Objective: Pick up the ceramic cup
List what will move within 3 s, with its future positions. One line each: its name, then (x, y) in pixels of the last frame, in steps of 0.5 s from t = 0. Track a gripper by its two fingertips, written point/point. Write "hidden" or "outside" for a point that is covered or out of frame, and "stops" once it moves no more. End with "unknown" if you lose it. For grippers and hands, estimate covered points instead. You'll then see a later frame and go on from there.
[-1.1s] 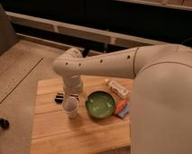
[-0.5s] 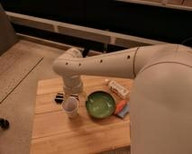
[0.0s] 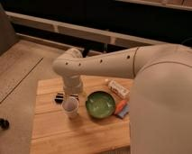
robot's right gripper: (67, 101)/(86, 99) (67, 101)/(86, 99) (67, 101)/(86, 99) (61, 101)/(80, 97) (62, 100)/(80, 96) (70, 101)/(87, 98) (72, 108)/(87, 106)

